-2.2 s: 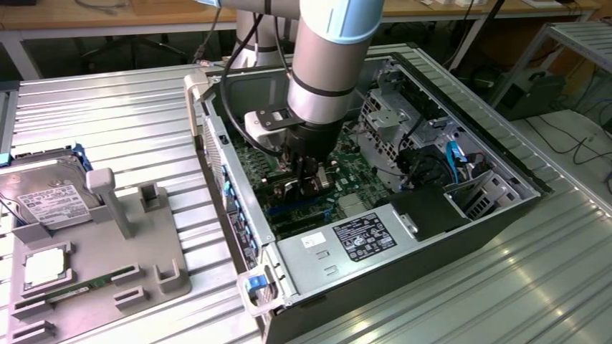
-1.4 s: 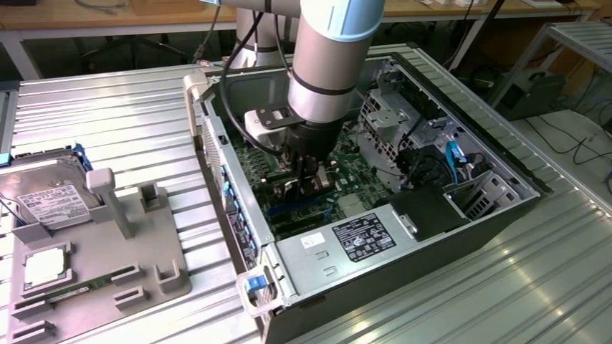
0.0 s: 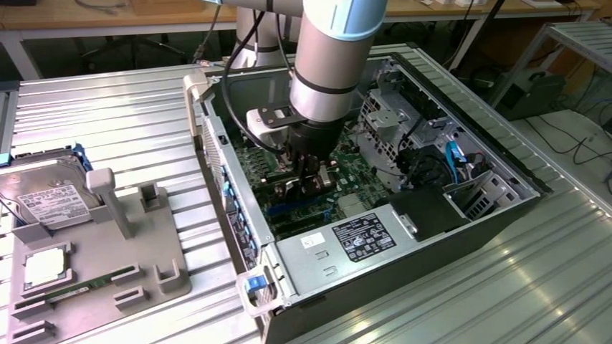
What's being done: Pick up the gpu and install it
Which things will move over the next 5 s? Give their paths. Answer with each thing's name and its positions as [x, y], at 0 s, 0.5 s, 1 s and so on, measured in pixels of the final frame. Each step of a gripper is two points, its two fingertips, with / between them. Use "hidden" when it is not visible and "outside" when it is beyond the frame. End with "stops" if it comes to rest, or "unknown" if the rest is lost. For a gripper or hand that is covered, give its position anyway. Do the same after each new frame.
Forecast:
gripper: [297, 186]/[301, 195] [297, 187]/[302, 195] [299, 187]/[303, 195] [299, 189]/[303, 197] [299, 190]/[303, 198] [299, 190]/[303, 198] [299, 184]/[305, 196] [301, 179]/[307, 191] [302, 174]/[309, 186] stops

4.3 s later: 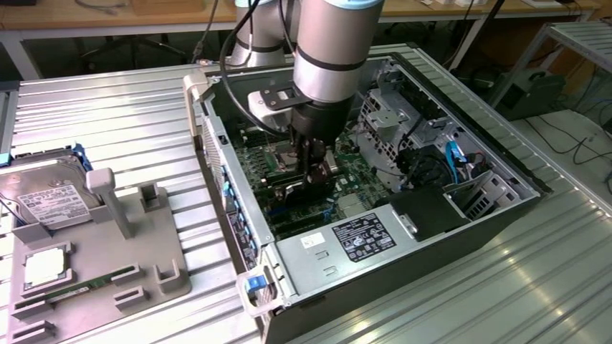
gripper: [303, 172]/[309, 184] [304, 174]/[308, 182] [306, 178]/[306, 179] [306, 178]/[306, 179] [303, 179]/[303, 179] [292, 182]/[292, 182] [280, 185]/[280, 186] [278, 186]/[278, 186] [271, 188]/[271, 188] [265, 189]/[266, 189] [259, 189]/[259, 190]

